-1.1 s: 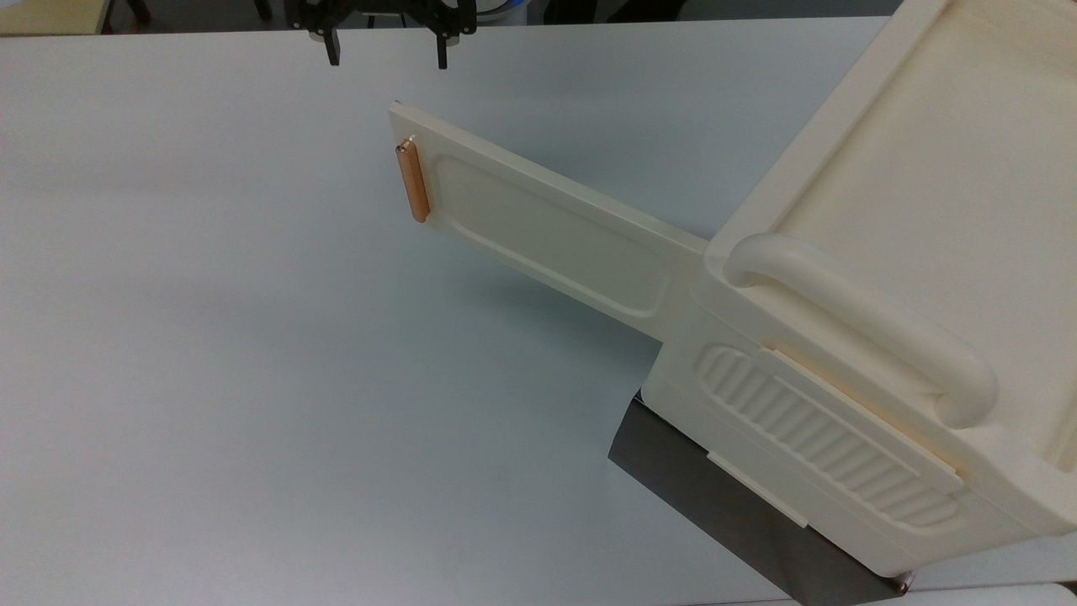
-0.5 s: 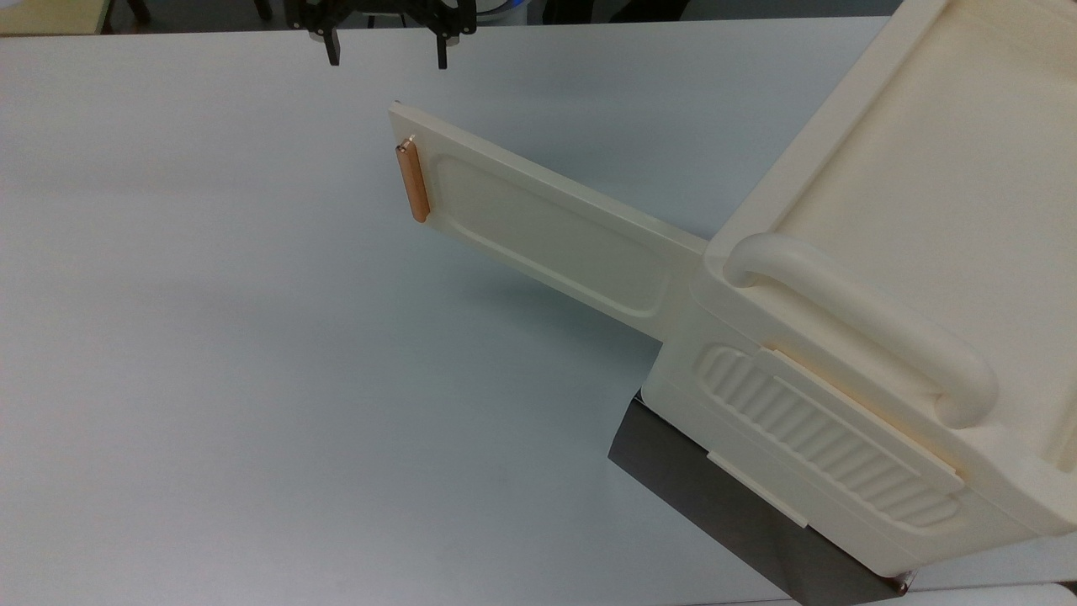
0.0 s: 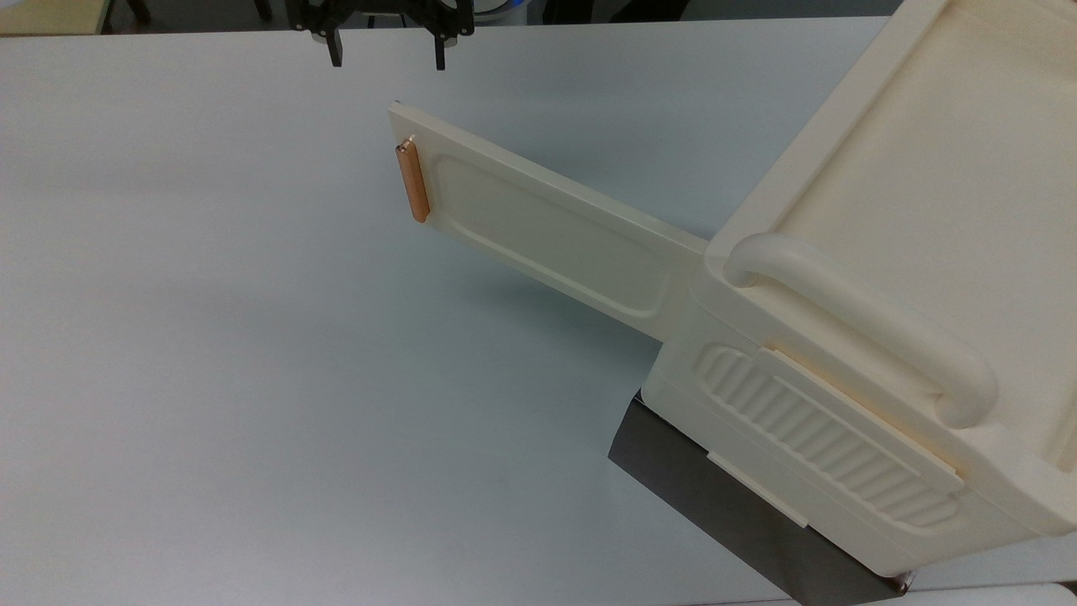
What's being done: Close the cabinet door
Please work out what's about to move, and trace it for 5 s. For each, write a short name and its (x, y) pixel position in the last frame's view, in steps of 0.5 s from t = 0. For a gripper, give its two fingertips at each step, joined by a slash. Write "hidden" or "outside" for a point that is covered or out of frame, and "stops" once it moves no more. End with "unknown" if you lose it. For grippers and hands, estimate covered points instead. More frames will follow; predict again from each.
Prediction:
cream cabinet door with copper handle: (547, 226) (547, 226) (547, 226) (547, 226) (547, 226) (591, 203) (684, 172) (758, 166) (774, 173) (786, 183) (786, 183)
gripper: (344, 62)/(438, 65) (389, 71)/(397, 72) (400, 57)/(401, 57) (387, 90)/(388, 90) (378, 157)/(379, 157) (476, 167)/(477, 167) (560, 117)/(561, 116) (661, 103)/(662, 102) (798, 92)/(799, 91) (832, 114)/(832, 113) (755, 116)/(756, 115)

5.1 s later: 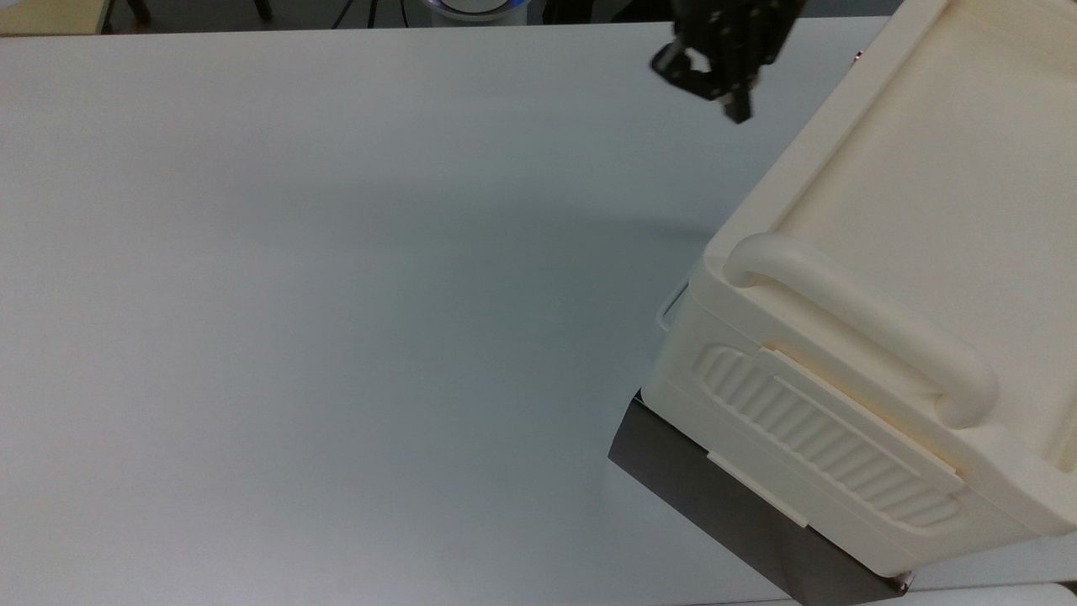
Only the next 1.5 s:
gripper: (734, 118)/(735, 117) (518, 125)/(521, 125) (418, 102)/(428, 101) (365, 86)/(446, 88)

